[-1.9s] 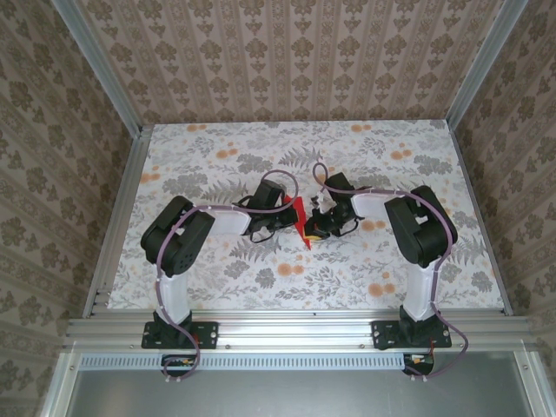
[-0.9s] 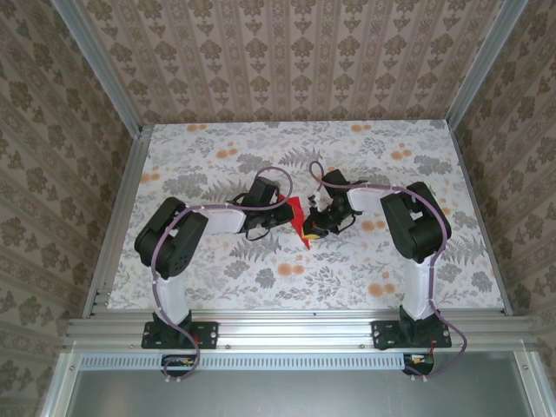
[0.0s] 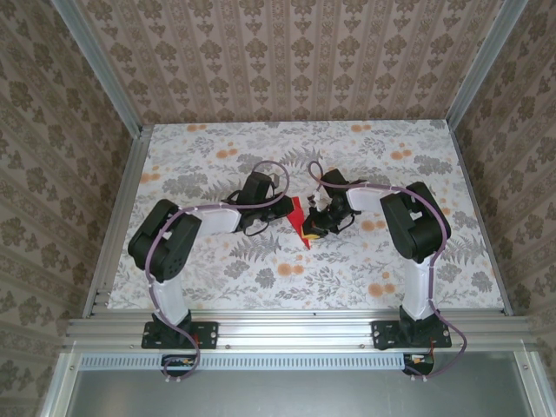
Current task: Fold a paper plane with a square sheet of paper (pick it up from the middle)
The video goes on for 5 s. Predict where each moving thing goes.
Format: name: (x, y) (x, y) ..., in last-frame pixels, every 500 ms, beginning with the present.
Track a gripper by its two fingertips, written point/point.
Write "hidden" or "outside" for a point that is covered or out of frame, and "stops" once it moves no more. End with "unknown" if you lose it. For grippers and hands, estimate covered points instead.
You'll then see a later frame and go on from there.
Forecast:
robot's left gripper: (289, 207)/(292, 206) (289, 210)/(291, 209) (285, 211)/(288, 210) (279, 201)/(281, 200) (278, 201)/(281, 200) (279, 200)/(283, 199) (293, 216)/(296, 215) stops

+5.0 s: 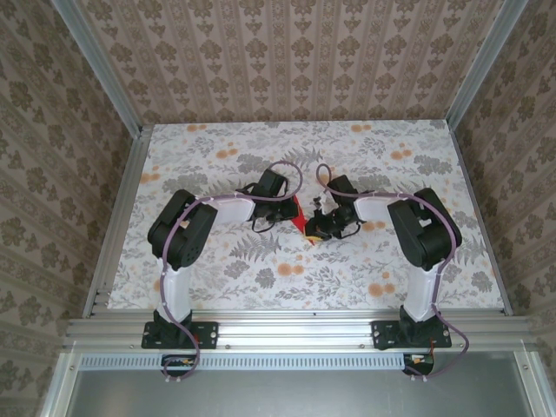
red paper plane: (295, 214) (295, 213) (295, 213) (295, 213) (295, 213) (295, 213) (291, 210) (277, 201) (287, 207) stops
robot's left gripper: (292, 213)/(294, 213) (293, 213)/(295, 212) (293, 212)/(295, 212) (293, 212)/(295, 212) (293, 212)/(295, 212) (293, 212)/(295, 212) (289, 210)/(293, 209) (275, 200)/(279, 199) (290, 210)/(293, 209) (289, 209)/(293, 208) (278, 201)/(283, 200)
robot's right gripper: (305, 237)/(307, 238) (313, 240)/(315, 241) (301, 236)/(303, 237) (308, 240)/(310, 241) (311, 233)/(313, 234) (304, 233)/(306, 234) (306, 234)/(308, 235) (308, 234)/(310, 235) (295, 224)/(298, 224) (302, 229)/(303, 230) (302, 230)/(303, 230)

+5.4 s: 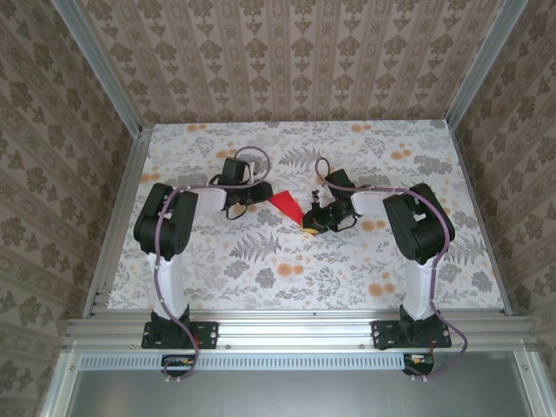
red paper plane: (289, 208) (291, 209) (293, 209) (293, 210) (293, 211) (296, 212) (299, 214) (298, 215) (296, 216) stops
robot's left gripper: (265, 194)/(270, 193) (249, 187)/(259, 184) (262, 202)/(283, 199) (281, 207)/(301, 206) (284, 212)/(288, 212) (289, 210)/(290, 210) (286, 209)/(292, 207) (285, 209)/(287, 208) (283, 212)/(284, 211) stops
robot's right gripper: (302, 230)/(303, 231) (299, 220)/(306, 223) (312, 198)/(330, 203) (341, 208)/(362, 217) (342, 206)/(363, 215) (334, 209)/(355, 217) (320, 214)/(341, 220) (311, 215)/(328, 219) (292, 220)/(304, 220) (293, 226)/(302, 226) (296, 228)/(302, 228)

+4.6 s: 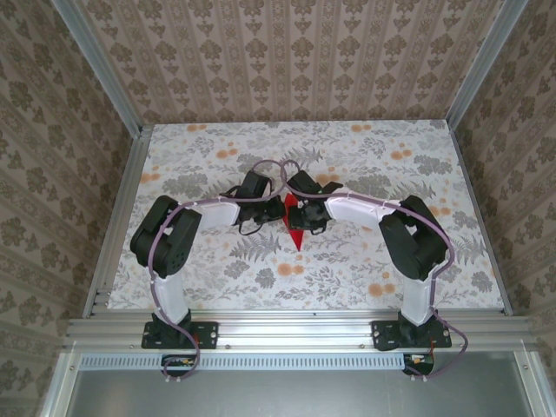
red paper plane: (295, 218) (298, 220) (302, 222) (304, 222) (304, 219) (299, 202) (296, 189) stops
robot's left gripper: (282, 213)/(283, 212) (282, 212)/(284, 211) (260, 204)/(264, 201) (253, 208)/(257, 205) (252, 208)/(257, 205) (246, 207)/(251, 204) (230, 206)/(235, 202) (230, 206)/(235, 203) (218, 205)/(225, 200) (166, 190)/(191, 178) (138, 214)/(168, 199)
robot's right gripper: (293, 226)/(301, 226) (296, 228)/(302, 228) (307, 228)/(308, 228) (305, 229)/(311, 229) (305, 230)/(311, 230) (306, 222)/(307, 221) (301, 198)/(303, 197) (300, 199)/(304, 197) (296, 188)/(309, 183) (354, 154)/(388, 155) (394, 193)/(427, 202)

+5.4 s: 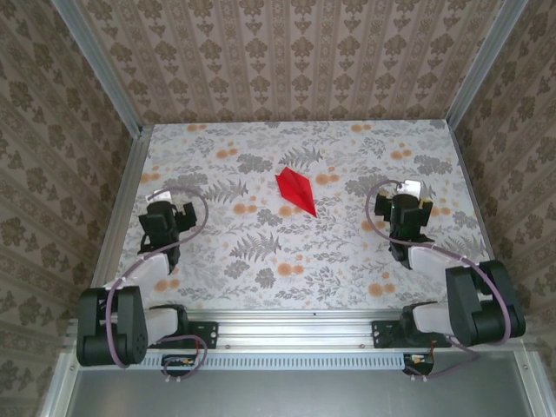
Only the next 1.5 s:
robot's left gripper: (152, 213)/(183, 206) (163, 202)/(193, 199) (169, 199)/(199, 198) (169, 199)/(199, 198)
robot's right gripper: (387, 195)/(419, 201) (375, 192)/(406, 194) stops

